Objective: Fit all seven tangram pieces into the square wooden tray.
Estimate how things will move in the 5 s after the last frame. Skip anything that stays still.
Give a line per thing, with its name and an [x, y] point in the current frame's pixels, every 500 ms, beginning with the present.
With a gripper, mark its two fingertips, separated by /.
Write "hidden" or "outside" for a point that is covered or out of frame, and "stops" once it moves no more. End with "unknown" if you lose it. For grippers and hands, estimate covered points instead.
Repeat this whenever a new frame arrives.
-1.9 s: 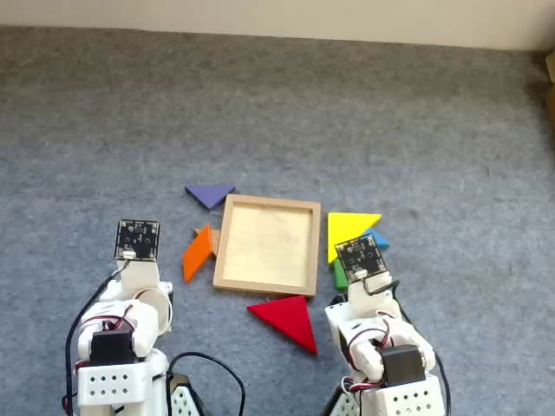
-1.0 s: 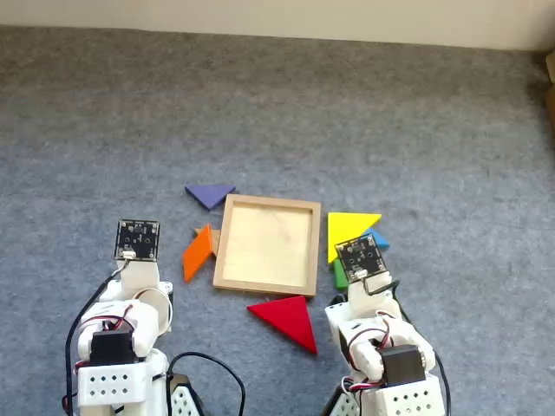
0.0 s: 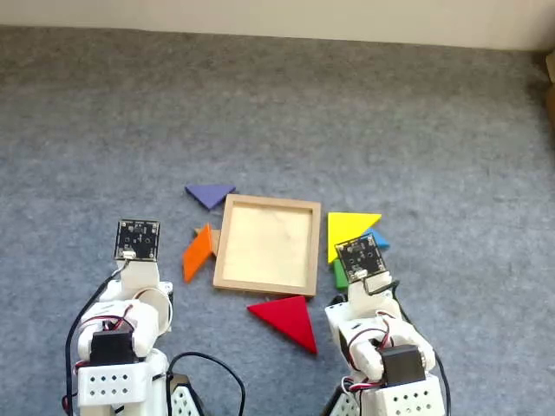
right gripper: [352, 319]/[359, 317] [392, 305]/[399, 306] [405, 282]/[412, 285] [409, 256]/[416, 260] [375, 222]/[386, 226] [351, 212]/[375, 222] [346, 215]/[374, 227] [353, 226]/[378, 238] [356, 232]/[380, 245] [338, 220]/[370, 237] [323, 200]/[360, 222]

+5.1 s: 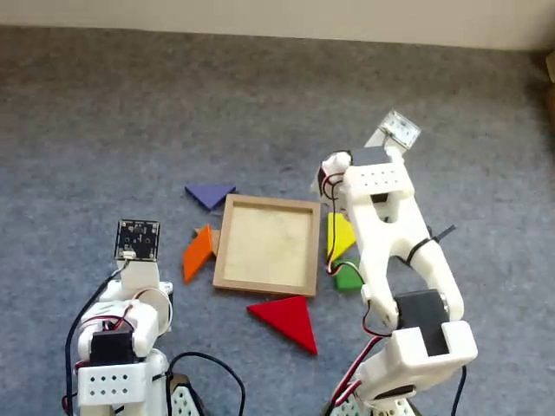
yellow large triangle: [346, 231] [346, 231] [346, 231] [347, 233] [349, 234] [355, 237] [349, 224] [322, 240] [304, 250] [302, 250] [296, 252]
right gripper: [321, 194]/[357, 217] [324, 218]/[357, 239] [323, 208]/[358, 231] [326, 214]/[358, 236] [332, 218]/[359, 238] [339, 218]/[363, 241] [333, 209]/[358, 231] [300, 234]/[331, 241] [280, 249]/[314, 248] [277, 250]/[312, 249] [267, 257]/[308, 251]

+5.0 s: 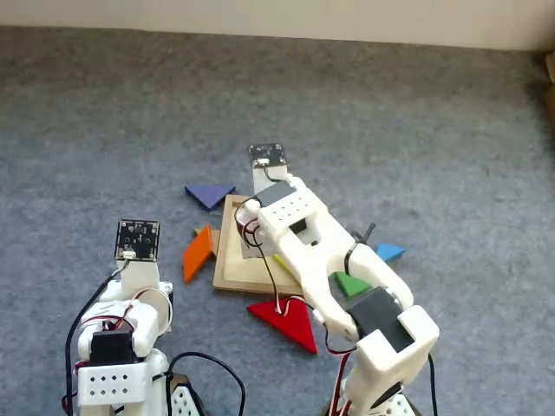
right gripper: [267, 257]/[308, 251] [267, 259]/[310, 252] [272, 247]/[312, 242] [272, 271]/[310, 265] [276, 253]/[312, 250] [281, 264]/[316, 261] [288, 306]/[314, 289] [280, 331]/[304, 304] [278, 331]/[303, 303] [275, 332]/[301, 302] [272, 333]/[298, 302]

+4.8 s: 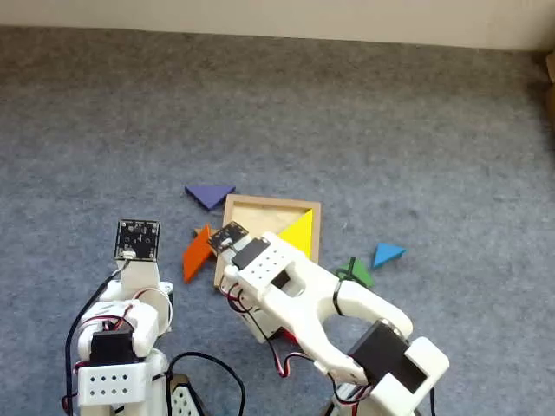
yellow large triangle: [298, 242] [298, 242] [297, 238] [296, 235] [295, 228] stops
square wooden tray: [268, 245] [268, 245] [268, 243] [267, 240] [268, 235] stops
right gripper: [274, 332]/[300, 302] [270, 334]/[295, 301] [271, 331]/[296, 298] [271, 328]/[297, 295] [271, 327]/[298, 289] [272, 327]/[298, 288] [274, 326]/[298, 292] [276, 325]/[298, 296] [281, 326]/[302, 298] [284, 326]/[305, 298] [286, 324]/[306, 297]

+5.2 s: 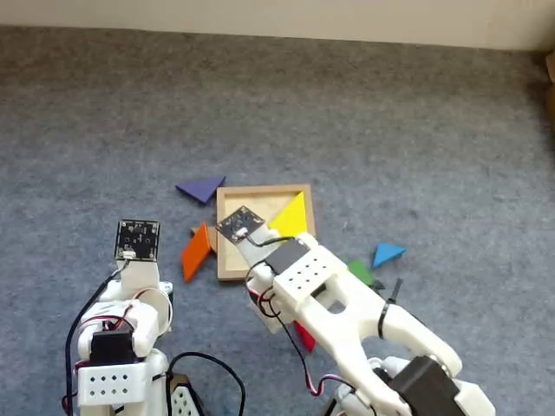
red large triangle: [294, 315] [299, 314] [304, 313] [306, 314] [309, 315] [310, 315] [309, 316] [309, 317] [309, 320] [310, 322] [314, 324]
right gripper: [287, 324]/[307, 296] [288, 317]/[311, 294] [289, 310]/[316, 292] [288, 309]/[319, 294] [288, 308]/[322, 296] [288, 308]/[323, 298] [287, 307]/[323, 298] [287, 306]/[324, 299] [289, 306]/[326, 301] [293, 307]/[329, 304] [300, 315]/[334, 313]

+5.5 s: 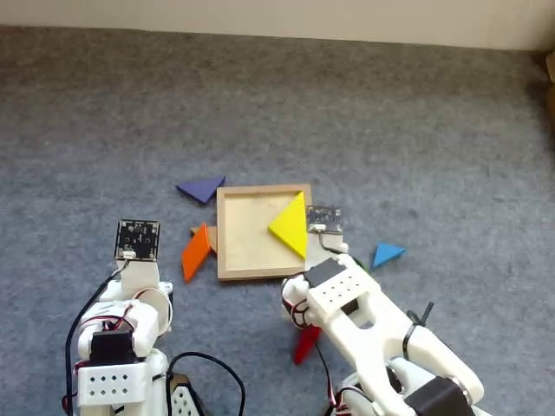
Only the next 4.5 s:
yellow large triangle: [292, 225] [292, 225] [292, 225] hidden hidden hidden hidden hidden hidden [303, 234]
red large triangle: [318, 326] [308, 292] [297, 259] [284, 243] [268, 239] [266, 249] [265, 256] [269, 259] [279, 264] [283, 264]
square wooden tray: [266, 231] [266, 231] [266, 231] [266, 231] [266, 231] [266, 231] [266, 231] [268, 235] [273, 241] [275, 242]
right gripper: [307, 323]/[339, 322] [300, 297]/[315, 282] [293, 271]/[291, 243] [280, 257]/[275, 223] [263, 253]/[265, 217] [255, 253]/[264, 219] [250, 251]/[267, 222] [256, 255]/[274, 229] [277, 252]/[294, 227] [296, 236]/[317, 215]

